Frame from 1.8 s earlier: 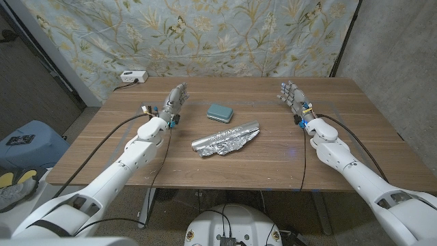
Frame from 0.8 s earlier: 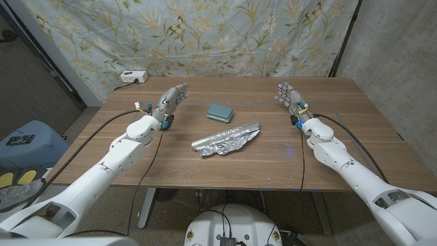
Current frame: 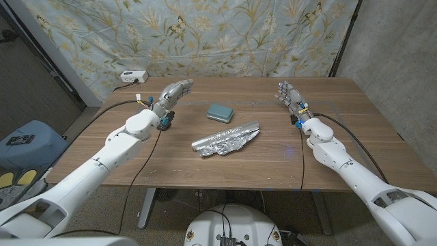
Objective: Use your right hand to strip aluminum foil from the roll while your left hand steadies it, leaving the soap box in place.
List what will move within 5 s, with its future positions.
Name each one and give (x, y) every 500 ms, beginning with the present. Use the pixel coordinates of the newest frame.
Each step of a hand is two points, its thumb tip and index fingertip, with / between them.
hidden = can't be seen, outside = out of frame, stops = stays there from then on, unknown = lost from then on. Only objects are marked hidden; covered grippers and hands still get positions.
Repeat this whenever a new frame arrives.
left robot hand: (189, 84)/(193, 81) (195, 84)/(199, 81) (199, 86)/(204, 83) (202, 87)/(208, 85) (203, 89)/(210, 87) (204, 91)/(211, 89) (205, 94)/(213, 91) (207, 96)/(215, 94) (208, 98)/(218, 97) (210, 100)/(221, 100) (213, 103)/(224, 105)
right robot hand: (286, 81)/(279, 84) (287, 80)/(281, 82) (286, 79)/(280, 81) (285, 77)/(280, 79) (285, 76)/(280, 78) (285, 74)/(280, 77) (286, 72)/(280, 76) (286, 71)/(280, 74) (287, 70)/(281, 73) (286, 68)/(281, 71) (287, 66)/(282, 70)

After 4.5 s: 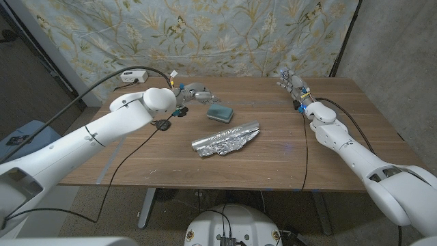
left robot hand: (210, 100)/(221, 100) (213, 103)/(224, 105) (214, 104)/(226, 107) (216, 106)/(227, 109) (218, 108)/(229, 112) (220, 111)/(232, 115) (222, 113)/(233, 118) (223, 115)/(235, 120) (223, 118)/(236, 122) (223, 120)/(236, 124) (223, 122)/(236, 125)
right robot hand: (286, 68)/(281, 71) (287, 66)/(282, 70) (288, 67)/(283, 70) (289, 67)/(283, 70) (290, 68)/(284, 71) (291, 69)/(285, 72) (292, 70)/(286, 73) (293, 72)/(287, 75) (295, 74)/(290, 77) (297, 76)/(291, 79) (298, 78)/(292, 81)

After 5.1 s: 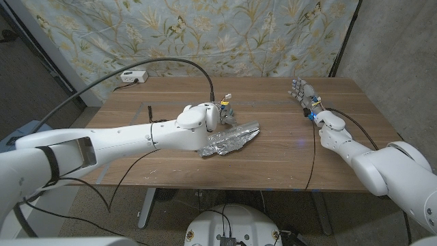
left robot hand: (223, 122)/(236, 126) (224, 124)/(237, 127) (224, 126)/(238, 127) (223, 129)/(237, 128) (223, 131)/(236, 128) (223, 133)/(235, 128) (224, 135)/(236, 128) (224, 137)/(238, 128) (226, 138)/(239, 128) stops
right robot hand: (298, 78)/(293, 81) (299, 79)/(293, 82) (299, 80)/(294, 83) (300, 82)/(294, 85) (301, 85)/(296, 88) (303, 86)/(297, 90) (305, 86)/(299, 90) (307, 86)/(302, 90) stops

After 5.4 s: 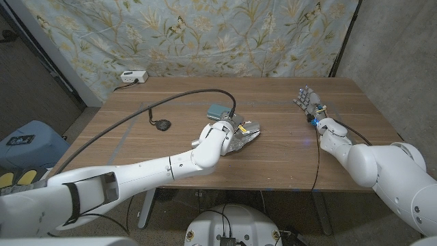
aluminum foil roll: (227, 138) (225, 138) (224, 137) (223, 135) (223, 135) (225, 135) (225, 134) (225, 132) (226, 130) stops
left robot hand: (227, 139)/(240, 128) (227, 138)/(239, 127) (225, 137)/(238, 127) (225, 136)/(238, 126) (225, 135)/(238, 126) (226, 135)/(238, 125) (227, 132)/(239, 122) (228, 129)/(238, 120) (229, 126)/(237, 117) (231, 123)/(235, 115) (232, 121)/(235, 113)
right robot hand: (307, 87)/(300, 90) (305, 80)/(298, 82) (305, 74)/(298, 76) (305, 74)/(299, 77) (307, 77)/(300, 79) (309, 77)/(302, 79) (308, 75)/(301, 77) (307, 74)/(301, 76) (307, 73)/(301, 74) (306, 71)/(299, 72) (303, 71)/(297, 72)

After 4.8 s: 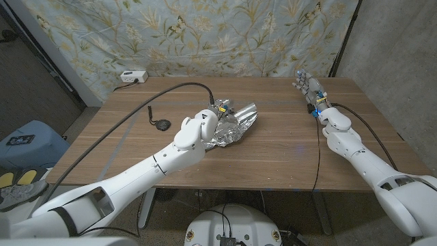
aluminum foil roll: (226, 127) (227, 127) (229, 126) (229, 125) (229, 124) (231, 123) (234, 121) (236, 120) stops
left robot hand: (231, 121)/(234, 113) (234, 120)/(236, 112) (236, 118)/(237, 111) (237, 117)/(237, 110) (237, 114)/(236, 109) (238, 112)/(237, 108) (240, 111)/(240, 106) (242, 109)/(241, 104) (241, 107)/(240, 104) (241, 105)/(239, 103) (240, 103)/(239, 102)
right robot hand: (304, 71)/(298, 72) (303, 70)/(297, 72) (304, 70)/(298, 72) (304, 70)/(298, 71) (303, 68)/(297, 70) (302, 68)/(296, 70) (301, 68)/(296, 70) (300, 70)/(293, 71) (297, 71)/(290, 73) (294, 71)/(288, 74) (292, 73)/(286, 76)

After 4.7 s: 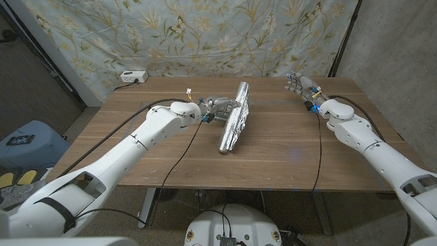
aluminum foil roll: (236, 118) (236, 117) (236, 115) (238, 114) (239, 113) stops
left robot hand: (240, 105)/(238, 103) (240, 103)/(239, 102) (239, 101)/(239, 102) (238, 100)/(240, 101) (237, 99)/(242, 101) (236, 98)/(244, 101) (235, 98)/(246, 103) (235, 98)/(248, 104) (235, 98)/(251, 105) stops
right robot hand: (293, 72)/(287, 74) (292, 73)/(285, 76) (290, 75)/(284, 78) (289, 76)/(284, 80) (288, 77)/(283, 81) (286, 77)/(281, 81) (285, 78)/(280, 82) (284, 79)/(279, 83) (282, 80)/(278, 84) (280, 81)/(276, 85) (279, 82)/(275, 86)

